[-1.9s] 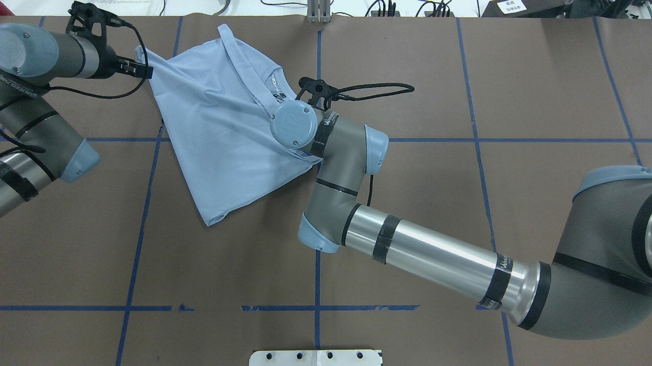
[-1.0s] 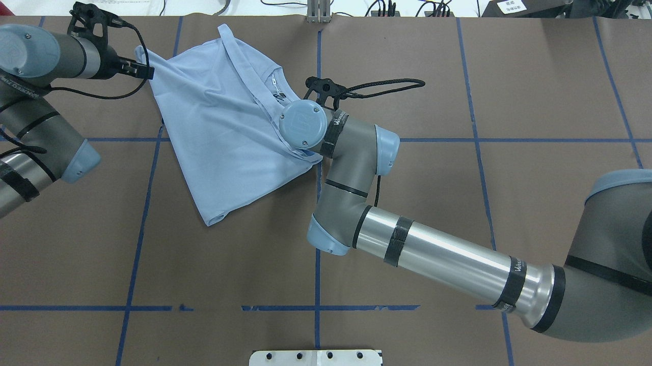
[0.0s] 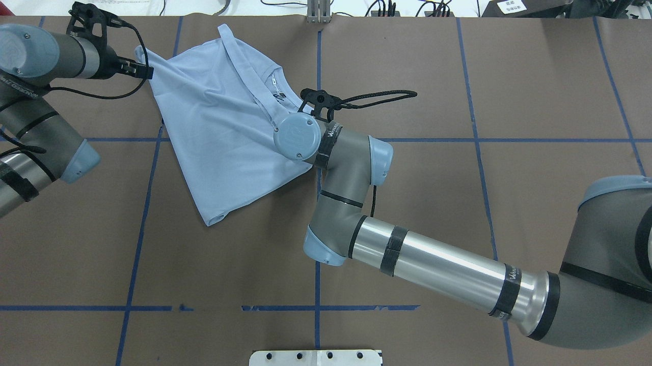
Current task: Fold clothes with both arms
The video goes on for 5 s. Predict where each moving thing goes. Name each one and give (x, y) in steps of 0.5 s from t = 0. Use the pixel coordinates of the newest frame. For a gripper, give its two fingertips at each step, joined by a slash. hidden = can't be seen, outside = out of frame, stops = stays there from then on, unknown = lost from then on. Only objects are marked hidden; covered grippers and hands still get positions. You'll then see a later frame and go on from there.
light blue T-shirt: (229, 124) (229, 124) (240, 130) (269, 148) (298, 173) (309, 190) (309, 193) stops
robot's right gripper: (312, 140)/(325, 144) (312, 142)/(321, 144) (317, 139)/(318, 139) (342, 148)/(342, 149) (377, 221)/(378, 221) (375, 255)/(379, 256) (356, 255)/(389, 255) (348, 275)/(387, 272) (364, 273)/(368, 273) (367, 268)/(367, 268) (390, 266)/(390, 266)

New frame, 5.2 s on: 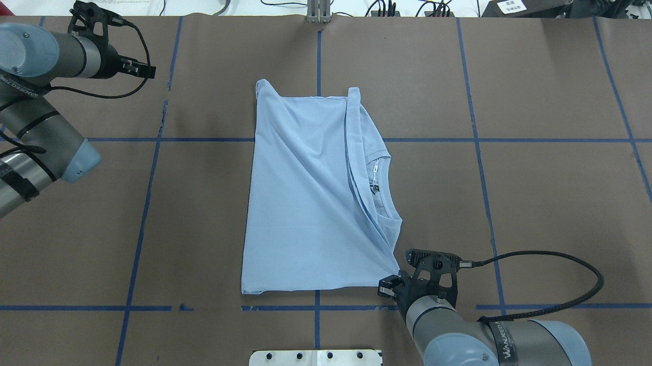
light blue T-shirt: (318, 194) (321, 194) (321, 194) (321, 194) (321, 194) (321, 194) (321, 194) (321, 194) (321, 194) (321, 195) (313, 208)
robot's left gripper: (119, 58)/(154, 70) (120, 59)/(154, 70) (151, 71)/(184, 76) (211, 109)/(243, 105) (228, 190)/(258, 184) (237, 238)/(256, 233) (237, 253)/(257, 248) (241, 269)/(262, 265) (243, 277)/(263, 273) (253, 280)/(254, 280) (247, 300)/(249, 300)
robot's right gripper: (400, 274)/(400, 274) (391, 279)/(403, 281) (369, 206)/(408, 216) (386, 141)/(428, 155) (393, 130)/(435, 145) stops

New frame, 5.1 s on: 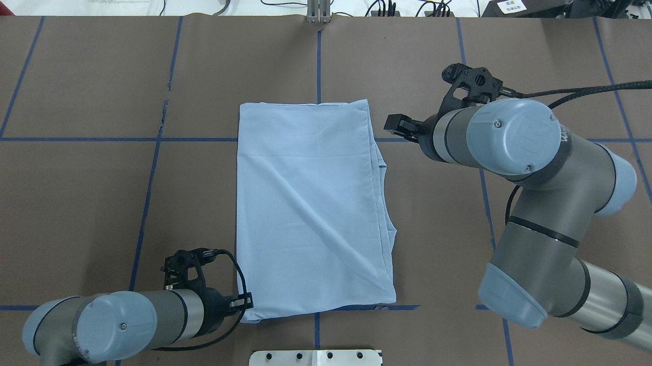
robot's left gripper: (246, 303)/(247, 302) (238, 308)/(247, 306) (223, 316)/(258, 311) (220, 317)/(257, 310) (229, 315)/(256, 309) (234, 315)/(259, 310) (238, 317)/(257, 312) (249, 315)/(251, 314) (255, 314)/(257, 314) stops
robot's right gripper: (395, 130)/(436, 145) (395, 130)/(436, 146) (394, 132)/(435, 148) (394, 133)/(434, 149) (394, 133)/(435, 149) (394, 133)/(435, 150) (394, 134)/(435, 150) (389, 144)/(428, 163) (371, 192)/(393, 208) (363, 256)/(379, 270) (364, 283)/(384, 300)

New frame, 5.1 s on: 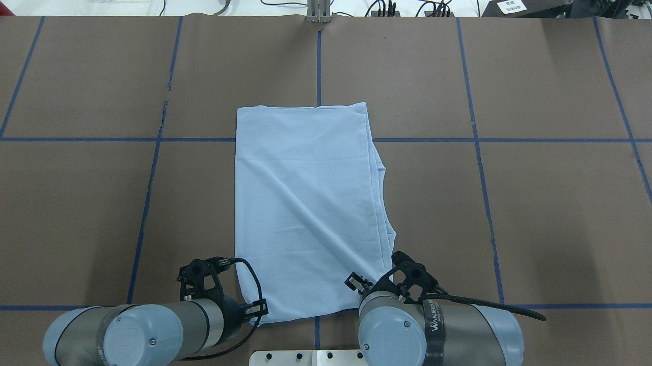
light blue T-shirt: (311, 212) (311, 212) (311, 213) (312, 213) (312, 213) (313, 214) (314, 221) (312, 238) (309, 209) (310, 203) (308, 197)
robot's left gripper: (257, 309)/(258, 308) (257, 307)/(258, 307) (257, 307)/(258, 307) (256, 308)/(258, 307) (257, 308)/(259, 307) (261, 307)/(262, 306) (255, 311)/(257, 310) (244, 309)/(246, 308) (245, 230)/(247, 230) (239, 181)/(241, 181) (240, 161)/(241, 161)
robot's right gripper: (364, 284)/(384, 301) (365, 288)/(385, 305) (365, 292)/(386, 310) (367, 295)/(384, 311) (375, 300)/(376, 301) (372, 289)/(373, 290) (380, 284)/(381, 285) (396, 287)/(398, 288) (377, 219)/(379, 221) (358, 161)/(359, 163) (354, 148)/(355, 149)

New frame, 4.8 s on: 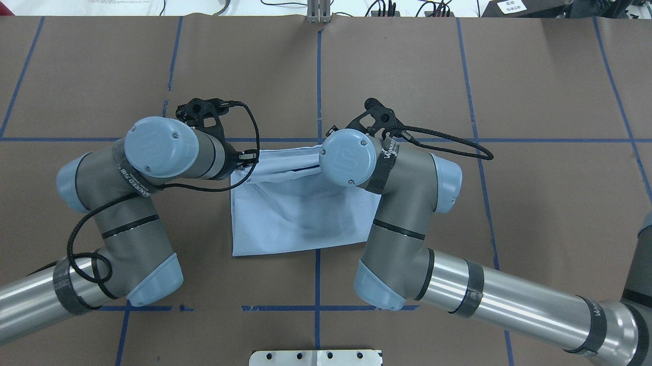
light blue T-shirt: (309, 199) (307, 194) (307, 194) (307, 194) (307, 194) (307, 192) (307, 190) (307, 190) (304, 187) (286, 165) (274, 152)
robot's left gripper: (240, 165)/(242, 165) (238, 161)/(241, 160) (226, 151)/(248, 151) (203, 141)/(240, 144) (202, 141)/(239, 143) (202, 141)/(238, 143) (202, 145)/(239, 148) (222, 174)/(257, 177) (224, 169)/(259, 171) (212, 130)/(246, 132) (190, 94)/(225, 97)
robot's right gripper: (354, 150)/(355, 151) (355, 150)/(356, 151) (337, 138)/(358, 151) (317, 165)/(353, 177) (324, 174)/(360, 176) (338, 145)/(373, 147) (358, 82)/(393, 87) (358, 64)/(394, 71) stops

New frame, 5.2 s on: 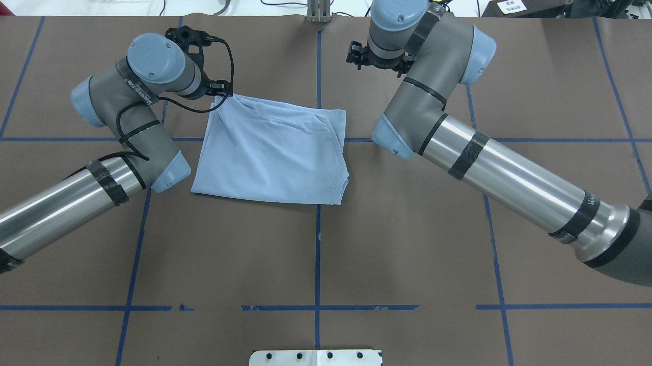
robot's left gripper: (190, 91)/(224, 95) (187, 95)/(221, 98) (186, 98)/(220, 101) (183, 83)/(217, 88) (118, 50)/(154, 62) outside/(13, 38) outside outside outside outside outside
robot's right gripper: (361, 67)/(397, 74) (363, 69)/(399, 76) (364, 70)/(400, 77) (369, 68)/(405, 75) (450, 59)/(489, 61) (597, 68)/(639, 61) outside outside stops

